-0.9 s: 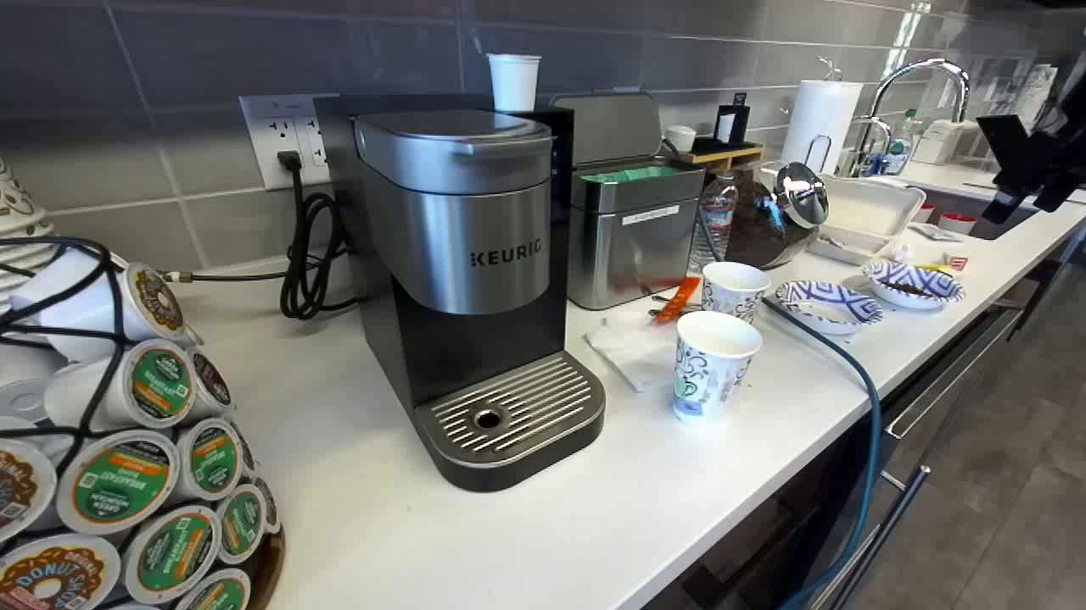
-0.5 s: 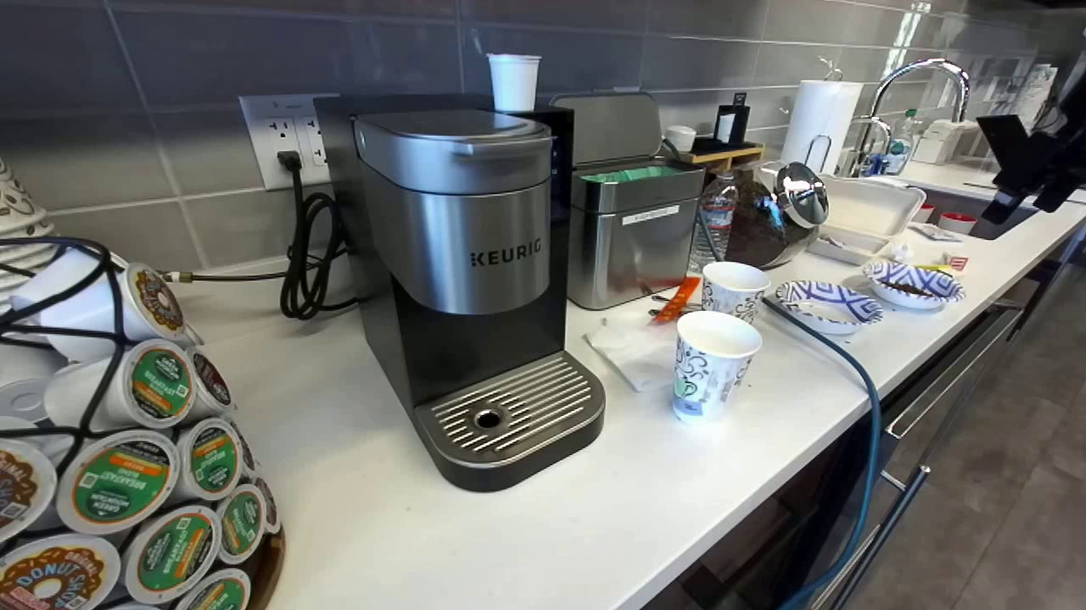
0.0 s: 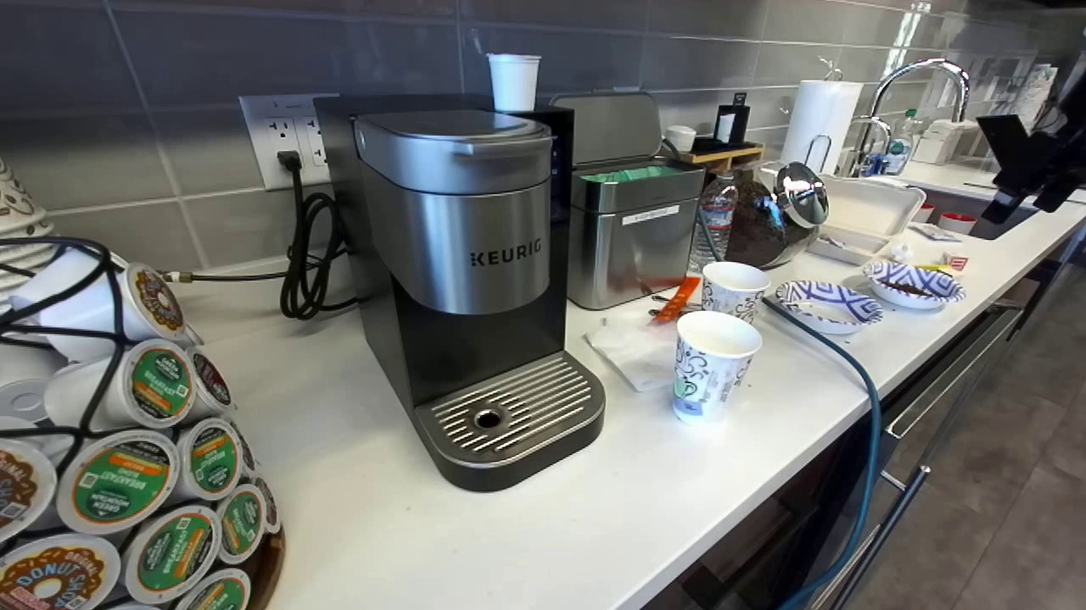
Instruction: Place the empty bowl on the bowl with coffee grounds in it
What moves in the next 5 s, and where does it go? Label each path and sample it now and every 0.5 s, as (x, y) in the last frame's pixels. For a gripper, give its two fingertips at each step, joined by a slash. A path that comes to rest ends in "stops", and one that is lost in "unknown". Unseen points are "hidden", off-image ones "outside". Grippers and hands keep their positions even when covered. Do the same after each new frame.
empty blue-patterned paper bowl: (826, 308) (826, 308) (826, 308) (826, 308) (826, 308) (830, 301) (862, 264) (897, 224) (905, 243) (912, 262) (918, 276)
black robot gripper: (991, 220)/(1047, 210) (927, 262)/(990, 267) (889, 274)/(949, 289) (853, 284)/(910, 309) (855, 302)/(890, 319) (869, 301)/(877, 306) (900, 254)/(907, 257) (940, 216)/(947, 219) (947, 235)/(956, 239) (954, 254)/(966, 260) (959, 268)/(972, 274)

